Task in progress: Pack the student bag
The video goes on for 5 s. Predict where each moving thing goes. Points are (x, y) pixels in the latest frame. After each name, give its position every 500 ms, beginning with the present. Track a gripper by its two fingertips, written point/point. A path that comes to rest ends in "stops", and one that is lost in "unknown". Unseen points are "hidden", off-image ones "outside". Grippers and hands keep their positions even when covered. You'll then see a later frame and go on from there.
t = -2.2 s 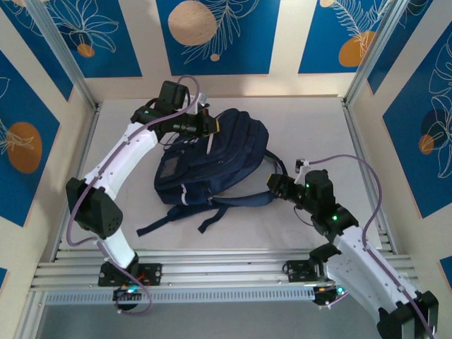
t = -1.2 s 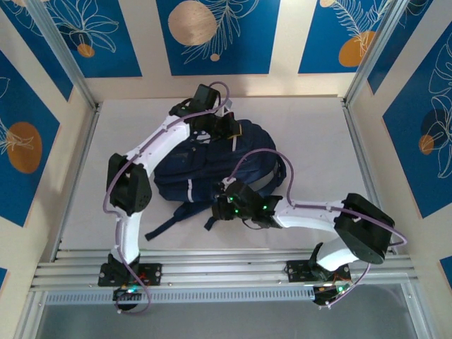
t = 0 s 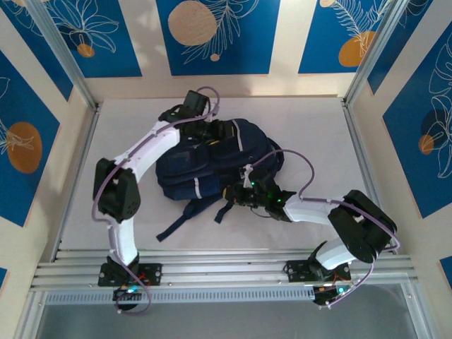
navy blue backpack: (217, 159) (218, 159) (217, 158) (216, 158) (216, 157) (215, 157) (215, 157) (214, 157) (216, 156) (216, 150) (214, 147)
robot's left gripper: (221, 139)/(231, 135) (179, 189)/(193, 175) (176, 197)/(183, 182) (177, 191)/(177, 191) (172, 189)/(172, 189) (172, 187)/(172, 187) (171, 187)/(171, 187) (171, 186)/(171, 186) (168, 183)/(168, 183) (161, 157)/(170, 147) (181, 187)/(189, 175)
robot's right gripper: (225, 192)/(225, 192) (226, 191)/(227, 191) (225, 192)/(225, 192) (226, 191)/(226, 191) (241, 187)/(241, 187) (239, 187)/(242, 190) (239, 187)/(242, 189) (247, 186)/(247, 186) (261, 184)/(262, 184) (229, 199)/(230, 199) (209, 195)/(209, 195)

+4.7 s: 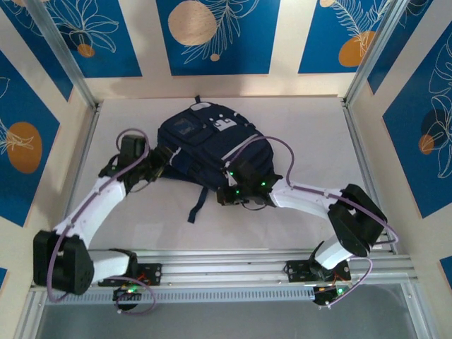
navy blue backpack: (215, 148) (213, 146) (212, 145) (214, 145) (217, 144) (220, 144) (223, 142) stops
robot's left gripper: (163, 168)/(171, 156) (188, 183)/(195, 172) (195, 174)/(195, 174) (184, 175)/(184, 175) (183, 170)/(183, 170) (185, 147)/(193, 143) (169, 170)/(181, 161) (178, 179)/(187, 169) (183, 172)/(183, 172) (174, 165)/(174, 165) (199, 185)/(211, 175)
robot's right gripper: (219, 197)/(219, 197) (206, 195)/(207, 195) (208, 196)/(209, 196) (227, 198)/(227, 198) (246, 192)/(247, 192) (224, 197)/(225, 197) (195, 194)/(196, 194) (194, 195)/(195, 195) (209, 196)/(210, 196) (252, 188)/(252, 188) (232, 194)/(232, 194)

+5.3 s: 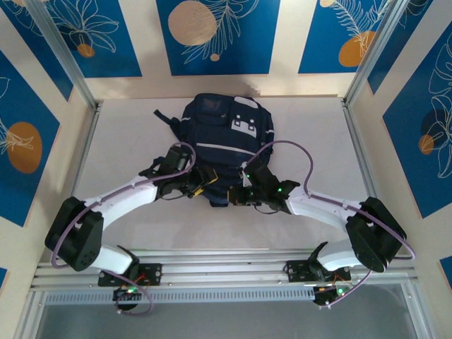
navy blue backpack: (227, 145) (227, 144) (226, 144) (226, 144) (225, 145) (224, 147) (223, 149) (219, 156) (218, 162) (219, 173) (219, 173)
robot's left gripper: (204, 188)/(215, 179) (207, 185)/(215, 180) (208, 179)/(208, 179) (205, 175)/(205, 175) (200, 172)/(200, 172) (194, 175)/(194, 175) (193, 177)/(193, 177) (188, 185)/(188, 185) (196, 196)/(196, 196) (206, 213)/(206, 213) (187, 197)/(208, 202)
robot's right gripper: (229, 196)/(230, 196) (226, 198)/(226, 198) (231, 195)/(231, 195) (244, 188)/(245, 188) (254, 182)/(255, 182) (260, 180)/(261, 181) (262, 175)/(263, 177) (276, 167)/(283, 172) (274, 153)/(288, 158) (274, 155)/(289, 158) (269, 160)/(290, 163)

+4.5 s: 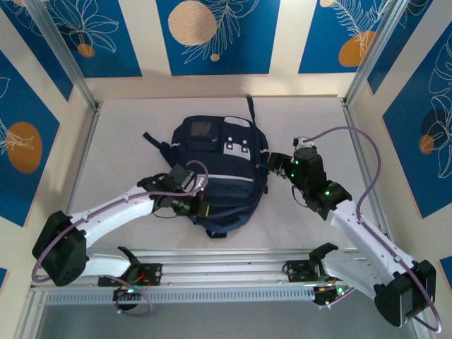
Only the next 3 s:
robot's left gripper: (206, 213)/(206, 213) (186, 196)/(208, 201) (131, 159)/(159, 158) (120, 174)/(145, 169) (130, 167)/(155, 166) (131, 163)/(156, 163) (133, 163)/(157, 164)
robot's right gripper: (274, 155)/(288, 158) (269, 160)/(290, 163) (276, 139)/(303, 139) (284, 141)/(310, 138) (297, 160)/(321, 163) (285, 156)/(307, 155) (285, 156)/(307, 156)

